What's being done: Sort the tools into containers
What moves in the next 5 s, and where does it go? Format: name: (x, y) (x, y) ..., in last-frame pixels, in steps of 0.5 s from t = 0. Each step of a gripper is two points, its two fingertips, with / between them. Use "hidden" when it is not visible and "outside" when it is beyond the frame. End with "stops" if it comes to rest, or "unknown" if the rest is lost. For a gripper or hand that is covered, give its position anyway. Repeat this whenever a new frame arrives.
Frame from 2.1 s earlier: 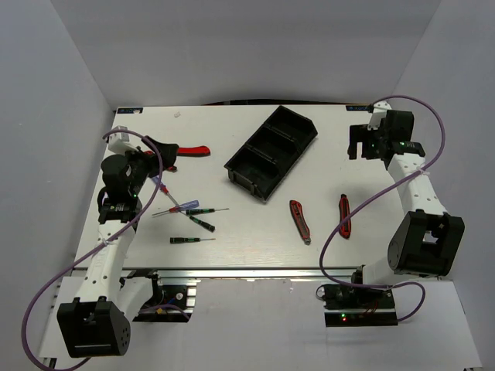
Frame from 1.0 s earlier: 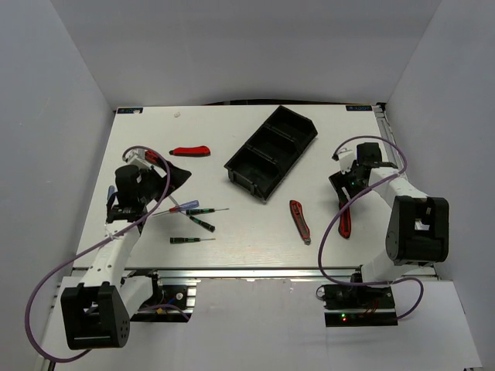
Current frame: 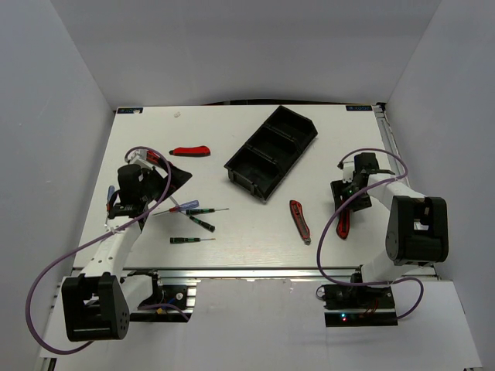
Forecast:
red and black utility knife 1: (343, 216) (344, 200) (328, 135) (292, 105) (287, 113) (291, 125) stops
red and black utility knife 2: (161, 162) (161, 162) (161, 162) (161, 162) (161, 162) (161, 162) (161, 162) (160, 161) (159, 159) (181, 141) (249, 113)
robot's left gripper: (176, 186)/(190, 174) (176, 186)/(191, 174) (180, 182)/(194, 171) (183, 182)/(195, 171) (177, 183)/(191, 169) (168, 164)/(176, 153) (154, 164)/(166, 151) (153, 164)/(163, 154) (153, 163)/(159, 157) (163, 137)/(169, 130) (253, 110)/(258, 105)
robot's right gripper: (337, 213)/(355, 210) (342, 210)/(351, 208) (320, 132)/(327, 126) (285, 102)/(291, 95) (282, 109)/(290, 100) (282, 122)/(292, 106) (295, 155)/(303, 139) (306, 159)/(316, 144) (308, 162)/(318, 147) (310, 160)/(320, 146) (318, 155)/(329, 142)

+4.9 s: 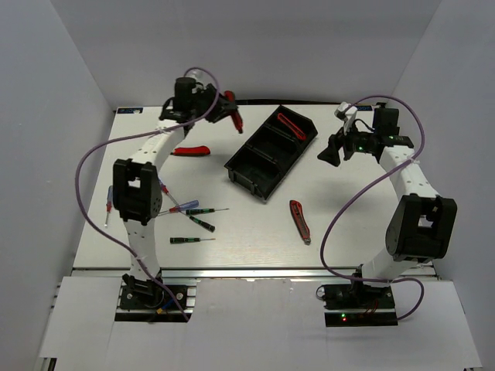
red and black utility knife 2: (234, 112) (287, 114) (291, 114) (288, 113) (288, 125) stops
red and black utility knife 3: (300, 222) (300, 222) (300, 222) (300, 222) (300, 222) (300, 222) (300, 222) (300, 222) (299, 220) (295, 200) (293, 145)
robot's left gripper: (231, 111)/(236, 106) (289, 114)/(293, 109) (290, 113)/(295, 108) (283, 113)/(290, 108) (281, 115)/(290, 108) (258, 116)/(275, 110) (188, 133)/(210, 126) (177, 166)/(198, 156) (182, 170)/(202, 160) (183, 167)/(203, 157) (182, 166)/(203, 156)
robot's right gripper: (317, 156)/(328, 143) (322, 154)/(334, 141) (322, 160)/(334, 149) (322, 160)/(334, 148) (322, 161)/(334, 150) (306, 192)/(318, 180) (293, 215)/(310, 202) (292, 226)/(307, 214) (297, 222)/(305, 217) (288, 212)/(295, 206) (290, 169)/(294, 161)

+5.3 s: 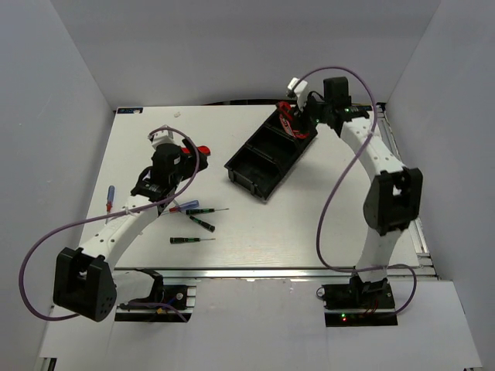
solid red utility knife: (190, 151) (190, 151) (190, 151) (190, 151) (190, 151) (190, 151) (190, 151) (185, 154) (180, 157) (199, 152) (219, 146)
robot's left gripper: (184, 165)/(204, 156) (187, 166)/(206, 156) (193, 170)/(211, 159) (191, 168)/(203, 156) (188, 165)/(200, 148) (185, 158)/(193, 144) (184, 155)/(189, 145) (178, 159)/(183, 152) (172, 164)/(181, 155) (180, 162)/(186, 157) (209, 144)/(214, 140)
robot's right gripper: (291, 125)/(296, 117) (289, 122)/(293, 115) (286, 124)/(294, 113) (293, 123)/(304, 107) (294, 168)/(303, 153) (295, 178)/(304, 163) (294, 177)/(304, 162) (294, 177)/(304, 162) (294, 177)/(304, 163) (291, 172)/(299, 158) (254, 164)/(262, 150)

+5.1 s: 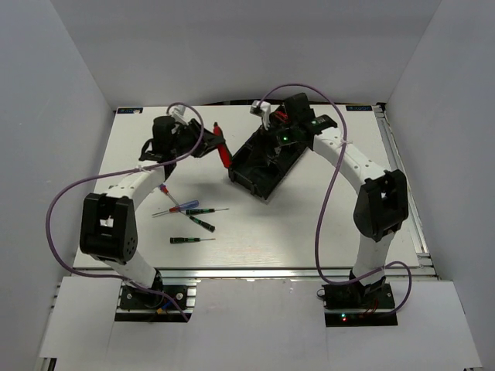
solid red utility knife: (222, 145) (238, 150) (241, 149) (247, 147) (273, 124) (289, 112) (291, 114) stops
robot's left gripper: (220, 144)/(224, 140) (236, 147)/(240, 143) (241, 147)/(244, 144) (239, 151)/(249, 142) (213, 139)/(224, 130) (190, 142)/(204, 132) (182, 145)/(197, 134) (174, 148)/(188, 135) (165, 175)/(173, 166) (155, 194)/(166, 184) (154, 186)/(161, 180)
robot's right gripper: (246, 164)/(253, 150) (238, 163)/(249, 156) (239, 159)/(243, 157) (241, 159)/(245, 157) (281, 128)/(285, 124) (297, 123)/(300, 119) (295, 119)/(300, 114) (294, 120)/(302, 110) (276, 146)/(282, 125) (268, 184)/(270, 165) (269, 183)/(271, 164)

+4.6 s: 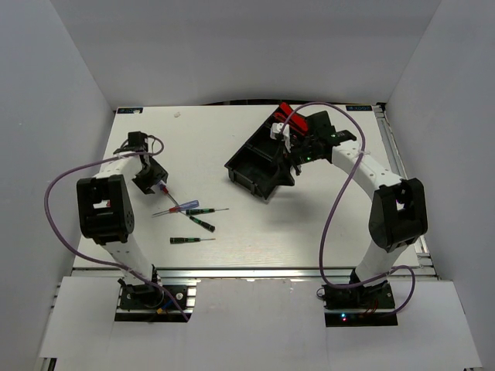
blue and red screwdriver 1: (163, 188) (164, 187) (166, 166) (217, 141) (260, 140) (274, 142) (274, 144) (279, 147) stops
robot's left gripper: (153, 191)/(164, 182) (155, 183)/(159, 179) (155, 169)/(158, 165) (202, 133)/(204, 129) (267, 130)/(269, 127) (268, 136)/(271, 132) (269, 139)/(272, 135) (269, 143)/(273, 137) (268, 137)/(273, 130) (188, 132)/(205, 121) (136, 166)/(158, 151)
robot's right gripper: (269, 184)/(271, 165) (269, 183)/(271, 165) (271, 183)/(273, 164) (296, 153)/(304, 135) (302, 154)/(310, 137) (304, 157)/(313, 141) (304, 158)/(313, 142) (305, 159)/(313, 143) (304, 163)/(312, 146) (264, 195)/(257, 173) (206, 209)/(200, 191)

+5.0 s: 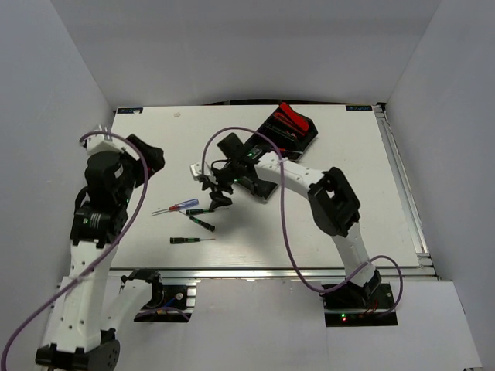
blue and red screwdriver 2: (176, 206) (176, 206) (175, 206) (173, 205) (170, 186) (226, 142) (259, 137) (266, 148) (269, 152) stops
robot's left gripper: (138, 164)/(160, 149) (128, 186)/(150, 169) (133, 194)/(154, 176) (133, 194)/(154, 177) (136, 190)/(158, 173) (141, 164)/(165, 151) (157, 174)/(180, 164) (149, 182)/(172, 172) (118, 191)/(141, 179) (98, 204)/(120, 194) (107, 199)/(120, 192)
robot's right gripper: (209, 208)/(202, 190) (189, 205)/(187, 193) (189, 207)/(187, 196) (184, 204)/(184, 200) (178, 190)/(177, 186) (235, 128)/(237, 123) (271, 144)/(273, 140) (271, 153)/(275, 146) (271, 147)/(276, 137) (274, 150)/(277, 138) (275, 152)/(278, 139)

